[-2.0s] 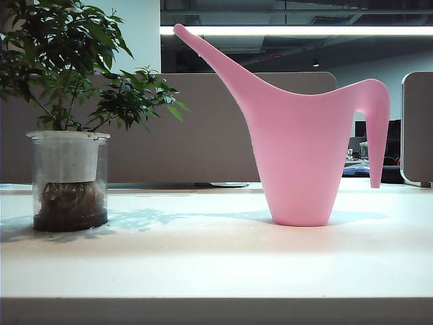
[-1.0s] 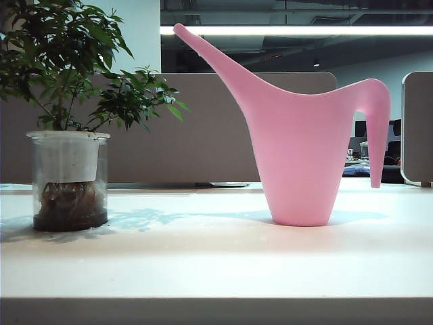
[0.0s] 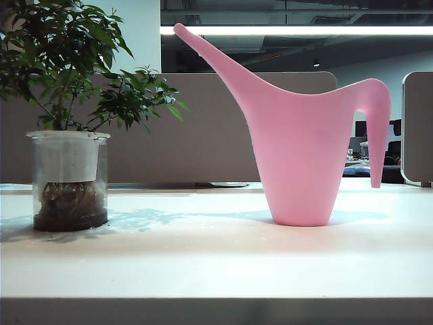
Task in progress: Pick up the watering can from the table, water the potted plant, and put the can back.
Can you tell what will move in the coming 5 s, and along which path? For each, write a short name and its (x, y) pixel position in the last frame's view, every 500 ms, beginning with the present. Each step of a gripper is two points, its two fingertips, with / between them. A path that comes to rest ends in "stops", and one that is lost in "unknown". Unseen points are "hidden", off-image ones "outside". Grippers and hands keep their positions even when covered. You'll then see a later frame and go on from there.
pink watering can: (296, 134) (296, 134) (296, 134) (296, 134) (297, 133) (301, 133) (306, 79) (291, 41) (281, 43) (268, 43) (261, 30)
robot's right gripper: outside (386, 113)/outside (362, 140)/(408, 139) (354, 124)/(398, 123) (360, 133)/(394, 131) (367, 127)/(384, 126) (373, 60)/(391, 56) outside outside outside outside

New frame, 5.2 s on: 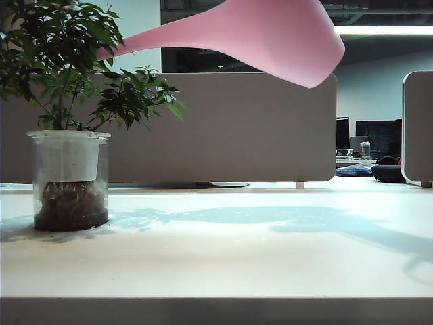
pink watering can: (258, 24) (254, 26) (264, 39) (288, 57) (295, 84) (290, 107) (288, 118) (286, 129) stops
robot's left gripper: outside outside outside outside outside outside outside outside outside outside (7, 33)/(7, 33)
robot's right gripper: outside outside outside (345, 28)/(361, 21) (360, 85)/(377, 86) (351, 133)/(368, 135) (343, 139)/(374, 143) (349, 149)/(382, 153) (370, 137)/(408, 141) (418, 15)/(423, 16) outside

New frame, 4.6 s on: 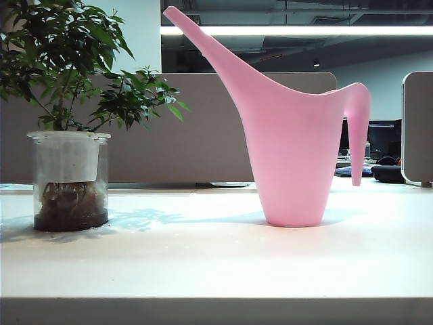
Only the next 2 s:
robot's left gripper: outside (10, 60)/(10, 60) (6, 131)/(6, 131) outside outside

